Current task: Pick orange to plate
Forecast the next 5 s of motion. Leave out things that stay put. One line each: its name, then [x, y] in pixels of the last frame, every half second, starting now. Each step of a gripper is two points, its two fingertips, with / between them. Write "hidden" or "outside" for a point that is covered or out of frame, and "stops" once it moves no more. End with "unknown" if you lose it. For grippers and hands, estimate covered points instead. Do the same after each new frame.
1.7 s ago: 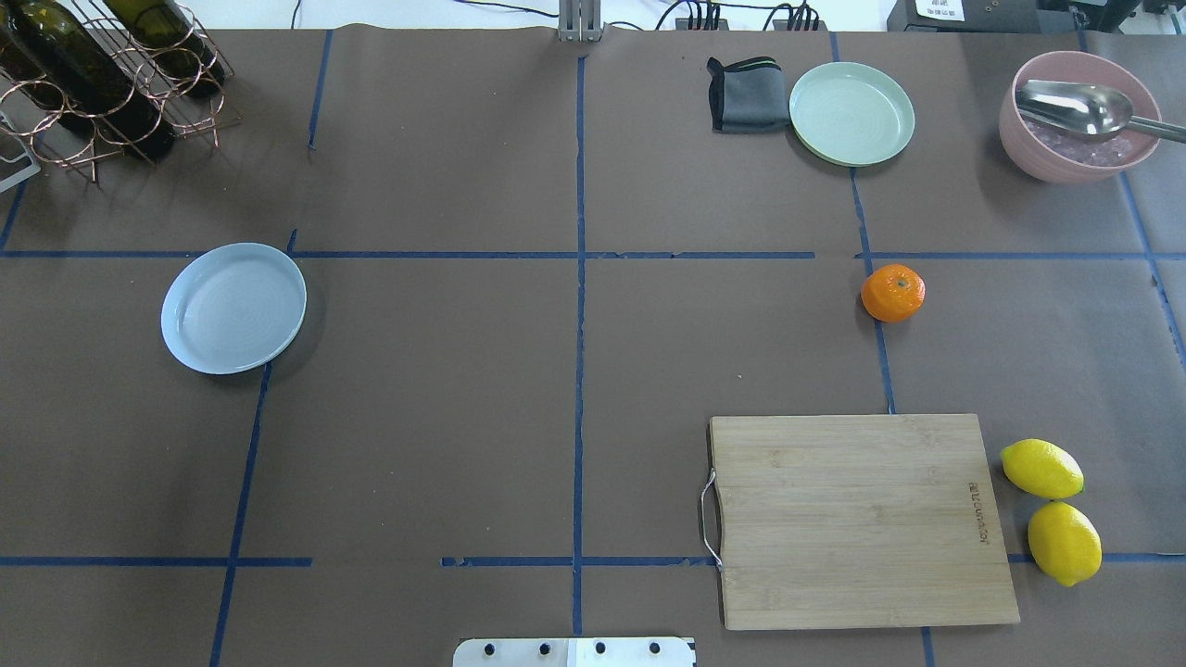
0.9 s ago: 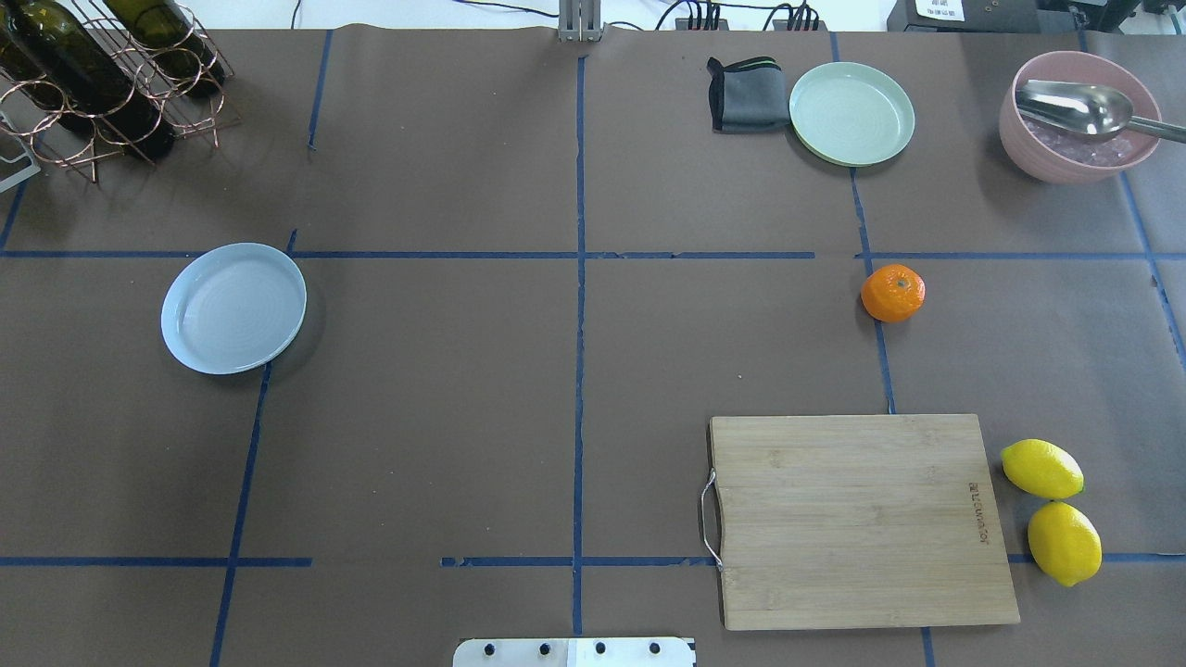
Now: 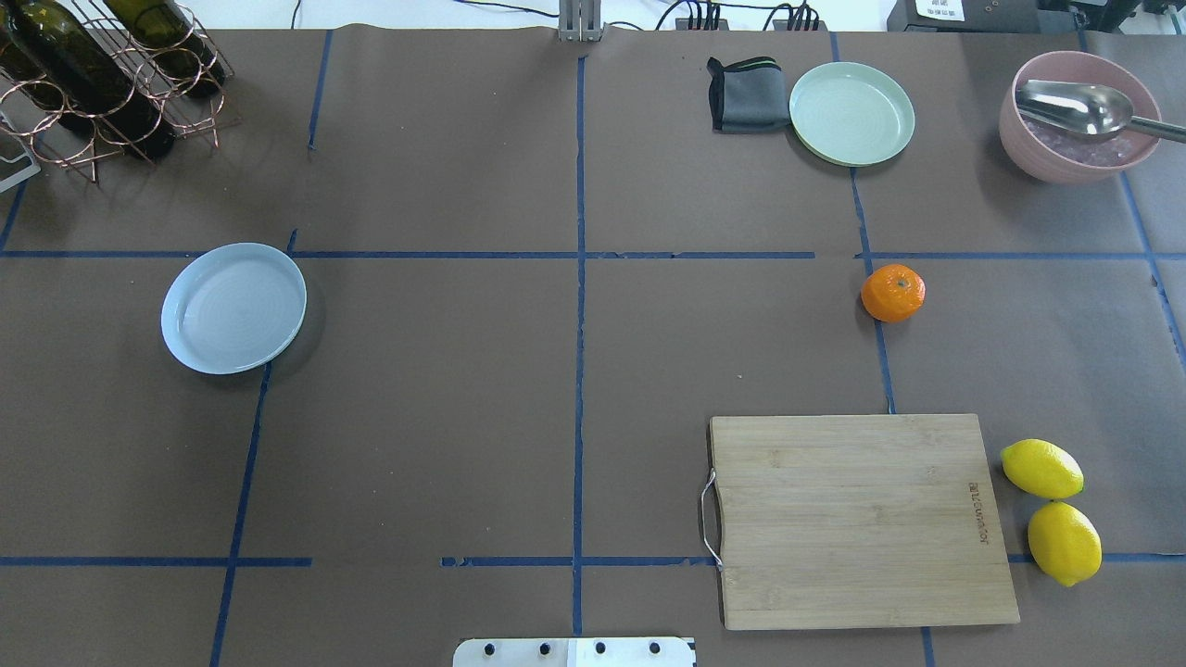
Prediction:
light blue plate: [234, 308] [234, 308] [234, 308] [234, 308] [234, 308] [233, 308] [230, 308] [240, 319] [271, 291] [364, 216] [461, 259]
robot's left gripper: outside outside/[9, 202] [48, 248]/[113, 250] [101, 286]/[164, 287] [125, 309]/[187, 311] [141, 315]/[199, 317] [164, 317]/[187, 318] [179, 313]/[182, 314] [187, 280]/[189, 280] [298, 211]/[300, 211] [462, 276]/[464, 275]

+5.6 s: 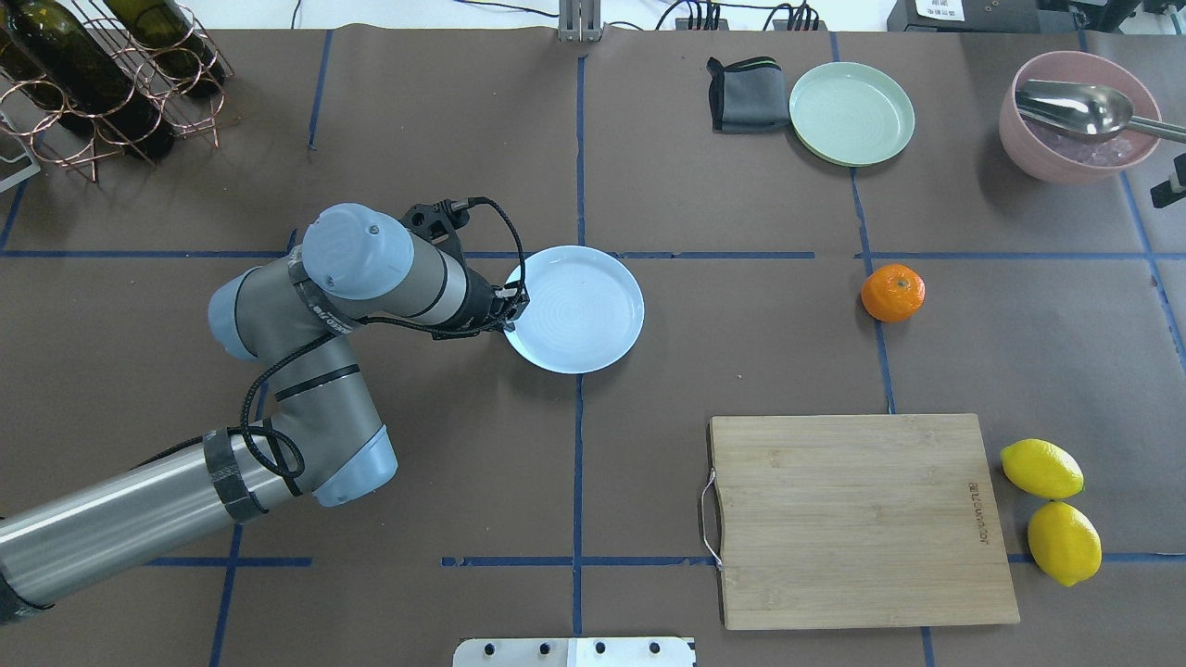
orange: [893, 293] [893, 293] [893, 293] [893, 293] [893, 293] [893, 293] [893, 293] [893, 293] [877, 279] [837, 260] [768, 273]
robot's left gripper: [507, 327]/[509, 326] [510, 326]/[513, 325] [458, 305]/[510, 285] [372, 264]/[438, 250] [330, 240]/[399, 230] [321, 234]/[390, 223] [319, 234]/[388, 224] [318, 235]/[387, 224] [291, 210]/[361, 206] [189, 183]/[261, 196] [84, 175]/[159, 196]
robot's right gripper: [1134, 198]/outside [1071, 196]/[1146, 207] [980, 210]/[1056, 217] [907, 246]/[980, 244] [880, 273]/[949, 268] [869, 294]/[935, 287] [859, 297]/[925, 289] [862, 296]/[926, 288] [857, 288]/[909, 281] [806, 258]/[860, 253] [727, 273]/[781, 271]

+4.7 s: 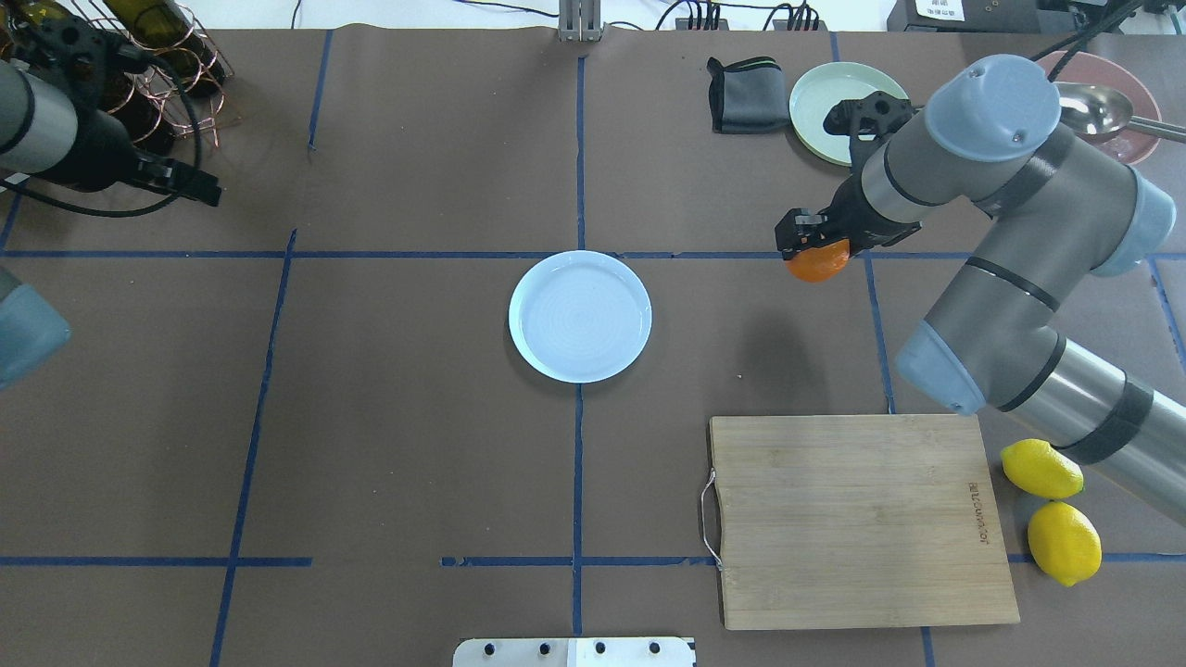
orange: [817, 252] [731, 289] [676, 298] [625, 303] [574, 308] stops
robot's left gripper: [125, 176]/[198, 196] [61, 183]/[139, 204] [7, 179]/[88, 195] outside/[50, 197] outside/[18, 192] outside outside outside outside stops
robot's right gripper: [773, 255]/[828, 253] [689, 295]/[743, 292] [610, 307]/[664, 301] [559, 306]/[611, 298] [552, 312]/[608, 303] [579, 284]/[647, 275] [729, 230]/[803, 218] [913, 174]/[987, 161] [1080, 179]/[1153, 162] outside outside

